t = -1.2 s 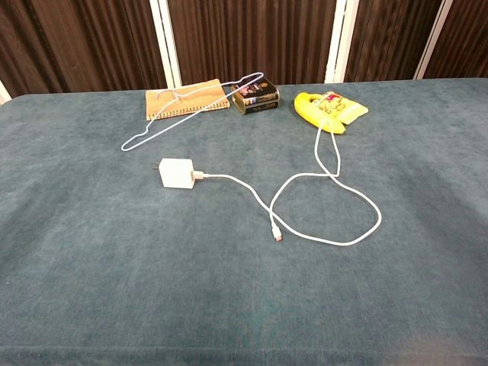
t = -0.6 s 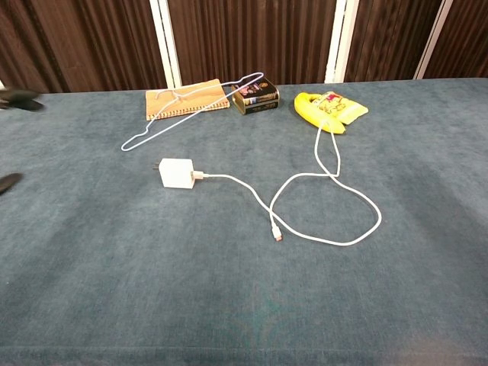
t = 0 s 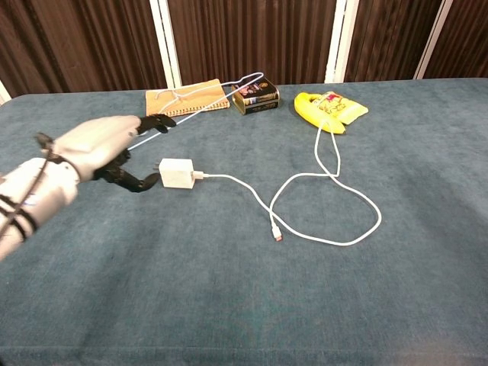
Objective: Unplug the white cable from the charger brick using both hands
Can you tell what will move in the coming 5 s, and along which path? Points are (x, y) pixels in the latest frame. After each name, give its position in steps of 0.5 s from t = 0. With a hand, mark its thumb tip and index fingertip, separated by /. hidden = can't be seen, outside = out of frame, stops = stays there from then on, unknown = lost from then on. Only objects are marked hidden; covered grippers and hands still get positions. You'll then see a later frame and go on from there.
left robot hand: (159, 175)/(167, 131) (173, 185)/(178, 150) (175, 185)/(177, 160) (181, 183)/(181, 160) (184, 184)/(180, 158) (173, 185)/(169, 158) (176, 186)/(171, 159) (179, 186)/(174, 159) stops
right robot hand: outside outside outside outside outside (302, 177)/(300, 143) (252, 176)/(255, 155) (226, 182)/(232, 162) (209, 185)/(215, 165) (205, 181)/(210, 167) (204, 176)/(208, 167)

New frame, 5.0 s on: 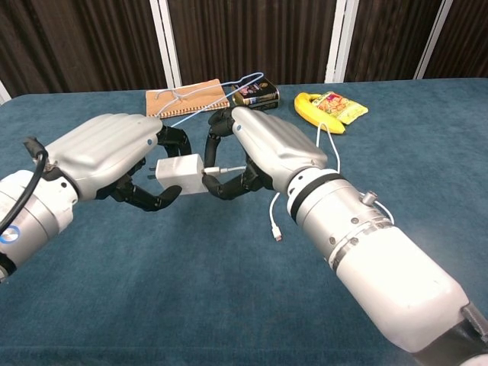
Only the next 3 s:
white charger brick: (181, 175) (186, 172) (180, 167) (168, 178) (156, 194) stops
white USB cable: (311, 190) (313, 188) (323, 190) (338, 193) (354, 196) stops
left robot hand: (181, 187)/(175, 159) (185, 185)/(179, 157) (178, 179)/(173, 153) (165, 189)/(163, 164) (150, 202)/(152, 179) (136, 177)/(153, 140) outside
right robot hand: (204, 176)/(208, 167) (209, 172)/(213, 164) (236, 162)/(243, 156) (283, 164)/(288, 150) (334, 169)/(337, 145) (367, 159)/(364, 95) outside

